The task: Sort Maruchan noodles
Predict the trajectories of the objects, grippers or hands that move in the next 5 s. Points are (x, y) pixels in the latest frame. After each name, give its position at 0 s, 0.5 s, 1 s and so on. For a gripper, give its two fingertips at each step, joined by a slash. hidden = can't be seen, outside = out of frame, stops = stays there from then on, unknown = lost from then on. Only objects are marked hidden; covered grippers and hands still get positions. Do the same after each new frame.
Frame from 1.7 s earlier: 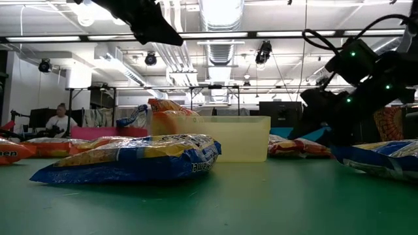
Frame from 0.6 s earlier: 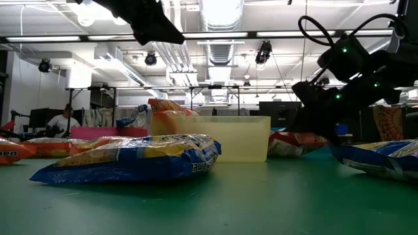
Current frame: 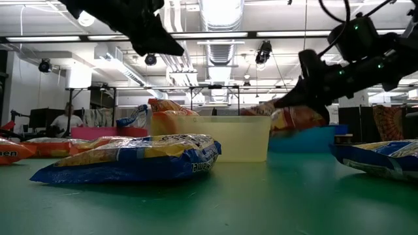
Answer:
red ramen packet: (284, 119) (283, 97) (285, 81) (301, 85) (316, 100) (315, 111) (315, 123) (315, 131) stops
robot's left gripper: (182, 53)/(182, 52) (182, 56)/(182, 55) (175, 36)/(175, 35) (153, 26)/(152, 25) (147, 28)/(147, 27) (147, 28)/(147, 27) (148, 28)/(147, 27) (148, 28)/(147, 27) (148, 28)/(147, 27) (150, 36)/(150, 34) (135, 92)/(136, 90)
robot's right gripper: (275, 106)/(275, 106) (275, 81)/(275, 81) (265, 73)/(265, 73) (302, 76)/(303, 76) (313, 100)/(313, 100) (309, 110)/(309, 110) (310, 120)/(310, 120) (310, 127)/(314, 124) (308, 101)/(314, 99) (264, 84)/(268, 86) (271, 91)/(273, 93)

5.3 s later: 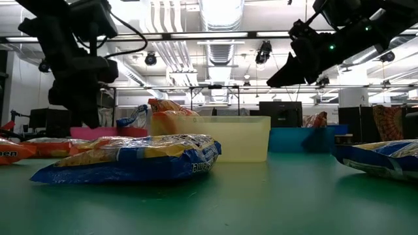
orange ramen packet: (108, 148) (108, 148) (115, 146) (120, 137) (129, 107) (162, 55) (185, 55) (193, 55) (198, 52) (204, 53) (209, 55)
orange ramen packet: (178, 126) (178, 126) (178, 126) (178, 126) (181, 128) (191, 134) stops
robot's left gripper: (95, 128)/(96, 127) (92, 136)/(92, 135) (89, 153)/(88, 157) (93, 148)/(93, 148) (116, 97)/(116, 96) (151, 45)/(151, 45) (174, 51)/(174, 51) (186, 48)/(186, 48) (192, 51)/(192, 51) (187, 55)/(189, 54) (159, 53)/(158, 52)
robot's right gripper: (267, 84)/(270, 85) (268, 85)/(270, 86) (268, 85)/(270, 86) (267, 83)/(268, 85) (261, 69)/(262, 71) (252, 49)/(254, 60) (222, 39)/(228, 64) (202, 33)/(206, 57) (201, 34)/(204, 53) (203, 39)/(204, 44) (211, 45)/(212, 49)

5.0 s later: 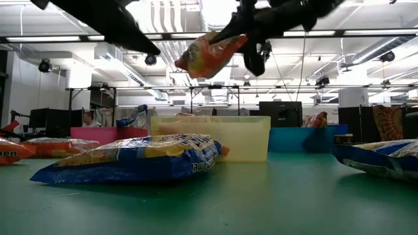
orange ramen packet: (209, 55) (230, 65) (241, 83) (249, 78) (251, 87) (249, 105) (247, 121) stops
orange ramen packet: (193, 136) (193, 136) (193, 136) (193, 136) (193, 136) (196, 136) (201, 137) stops
robot's left gripper: (159, 53)/(158, 52) (149, 42)/(151, 40) (145, 55)/(146, 55) (143, 56)/(144, 56) (143, 56)/(144, 55) (143, 56)/(144, 55) (143, 56)/(144, 55) (143, 56)/(144, 55) (146, 51)/(146, 48) (147, 71)/(147, 64) (136, 96)/(138, 79)
robot's right gripper: (211, 45)/(212, 49) (238, 57)/(241, 60) (237, 76)/(241, 79) (240, 66)/(244, 69) (243, 78)/(247, 81) (242, 97)/(246, 98) (239, 97)/(248, 101) (244, 84)/(252, 87) (228, 54)/(228, 54) (251, 30)/(250, 30) outside

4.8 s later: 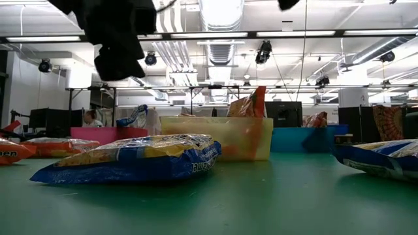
blue ramen packet: (134, 160) (134, 160) (134, 160) (134, 160) (134, 160) (134, 160) (145, 157) (155, 152) (144, 144) (147, 59) (143, 48)
robot's left gripper: (141, 76)/(140, 61) (151, 91)/(158, 71) (121, 110)/(145, 73) (123, 119)/(141, 89) (117, 141)/(141, 125) (117, 149)/(142, 134) (135, 170)/(162, 153) (140, 172)/(154, 163) (145, 127)/(146, 127) (150, 44)/(150, 44) (150, 22)/(150, 22)

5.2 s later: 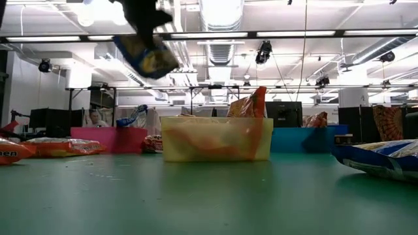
blue ramen packet: (146, 56) (111, 84) (105, 99) (98, 115) (94, 128) (94, 132) (95, 137) stops
orange ramen packet: (63, 148) (63, 148) (63, 148) (63, 148) (63, 148) (63, 148) (63, 148) (63, 148) (63, 148) (68, 147) (89, 130)
robot's left gripper: (148, 45)/(148, 45) (113, 77)/(113, 77) (99, 98)/(99, 99) (92, 111)/(92, 111) (98, 116)/(99, 118) (95, 113)/(99, 119) (101, 107)/(107, 113) (72, 112)/(83, 121) (63, 138)/(77, 147) (67, 149)/(76, 154) (98, 133)/(98, 133)

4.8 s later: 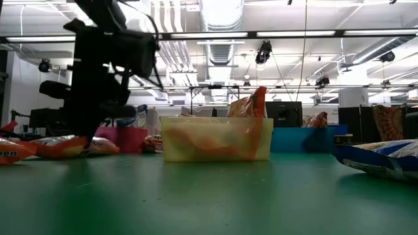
orange ramen packet: (72, 147) (115, 104) (158, 62) (193, 29) (193, 35) (193, 33) (201, 25) (216, 31) (230, 39) (217, 44) (207, 74)
robot's left gripper: (83, 146)/(84, 146) (116, 102)/(116, 102) (149, 27)/(149, 27) outside (183, 1)/(183, 1) outside outside outside (172, 7)/(170, 3) (180, 43)/(180, 43) (182, 71)/(181, 70)
robot's right gripper: outside outside outside outside outside/(224, 15) (218, 9)/(209, 28) (213, 14)/(208, 28) (223, 30)/(221, 33) (238, 38)/(236, 42) (224, 44)/(224, 47) (212, 73)/(212, 76)

